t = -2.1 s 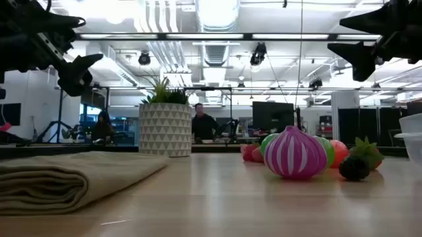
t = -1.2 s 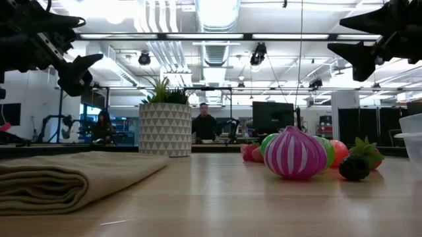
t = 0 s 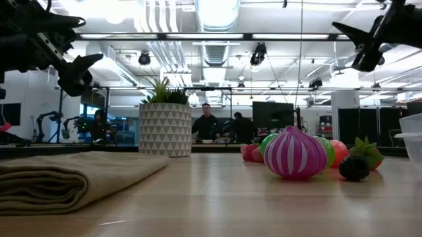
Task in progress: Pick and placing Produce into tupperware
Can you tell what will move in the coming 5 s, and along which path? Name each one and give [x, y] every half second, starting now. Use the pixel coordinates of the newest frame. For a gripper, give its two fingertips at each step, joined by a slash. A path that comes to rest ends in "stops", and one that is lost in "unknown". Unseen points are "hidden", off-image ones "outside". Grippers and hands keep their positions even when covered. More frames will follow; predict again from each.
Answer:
robot's left gripper: [101, 57]/[80, 26] [103, 51]/[77, 33] [103, 51]/[77, 33] [103, 50]/[77, 33] [101, 54]/[79, 25] [102, 40]/[78, 10] [102, 35]/[77, 4] stops
robot's right gripper: outside/[330, 24] [327, 1]/[322, 28] [298, 29]/[311, 43] [274, 89]/[286, 89] [253, 121]/[260, 118] [246, 136]/[255, 134] [246, 143]/[254, 141] [245, 148]/[253, 147] [241, 150]/[247, 149] [245, 153]/[250, 152] [242, 150]/[246, 149]

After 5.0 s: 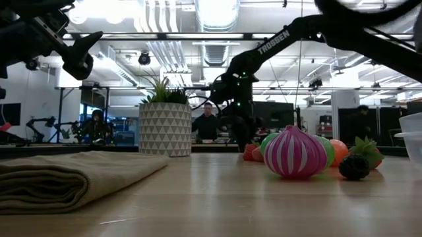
small pinkish-red toy berry: hidden [259, 70] [351, 26] hidden hidden hidden hidden hidden hidden hidden hidden
robot's left gripper: [102, 35]/[78, 5] [102, 35]/[78, 5] [102, 35]/[78, 5] [102, 35]/[78, 5] [102, 35]/[78, 5] [102, 35]/[78, 5] [102, 35]/[78, 5] [102, 35]/[78, 5] [100, 59]/[78, 30] [107, 74]/[82, 63] [105, 99]/[82, 88]
robot's right gripper: [242, 150]/[246, 149] [254, 96]/[257, 97] [350, 32]/[355, 36] outside outside [383, 72]/[403, 77] [275, 110]/[289, 113] [244, 138]/[254, 137] [252, 147]/[260, 144] [251, 146]/[256, 144] [251, 146]/[255, 144]

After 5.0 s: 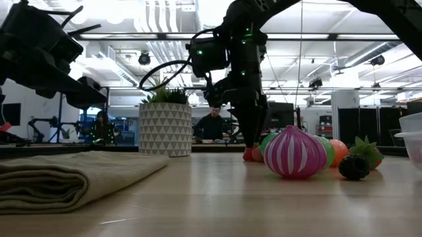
red toy strawberry: [254, 153] [254, 153] [254, 153] [254, 153] [254, 153] [254, 153] [254, 152] [260, 135] [308, 65] [399, 53] hidden
robot's right gripper: [251, 146]/[255, 144] [250, 146]/[254, 144] [250, 146]/[253, 144] [251, 147]/[249, 143] [256, 149]/[252, 147] [252, 155]/[250, 152] [255, 157]/[253, 155] [251, 145]/[252, 144] [305, 64]/[309, 68] outside outside

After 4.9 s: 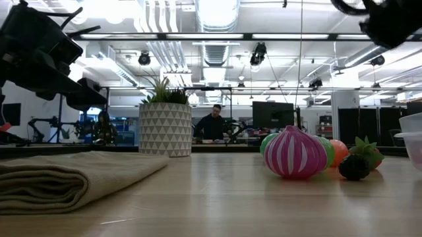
toy blackberry: [354, 168] [354, 168] [354, 168] [354, 168] [354, 168] [354, 168] [354, 168] [354, 168] [351, 167] [364, 155] [368, 128]
robot's right gripper: outside outside [350, 75]/[338, 85] [362, 125]/[346, 126] [353, 163]/[343, 159] [369, 167]/[354, 165] [368, 186]/[357, 179] [345, 180]/[341, 173] [342, 176]/[341, 172] [361, 164]/[357, 162] [364, 138]/[361, 139]

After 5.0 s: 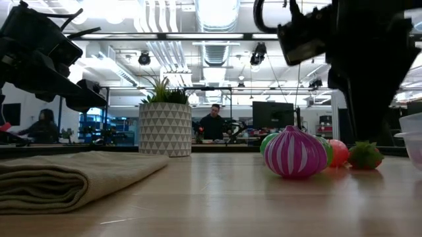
purple striped toy onion: [295, 153] [295, 153] [295, 153] [295, 153] [295, 153] [295, 153] [295, 153] [291, 154] [303, 154] stops
robot's right gripper: [364, 138]/[361, 139] outside outside [381, 101]/[394, 109] [322, 107]/[330, 113] [315, 124]/[319, 125] [295, 133]/[311, 134] [270, 143]/[305, 149] [290, 153]/[329, 154] [295, 185]/[332, 178] [274, 169]/[313, 165]

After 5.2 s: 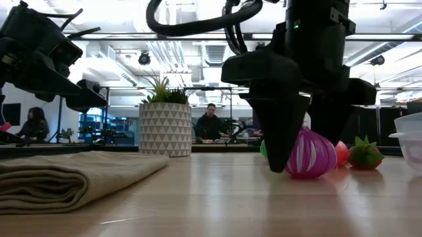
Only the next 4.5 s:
purple striped toy onion: [307, 153] [314, 145] [339, 112] hidden hidden hidden hidden hidden hidden hidden
robot's right gripper: [280, 170]/[316, 164] [288, 169]/[316, 164] [320, 96]/[345, 103] outside outside outside outside [284, 91]/[307, 102] [292, 150]/[312, 144] [284, 170]/[303, 160]

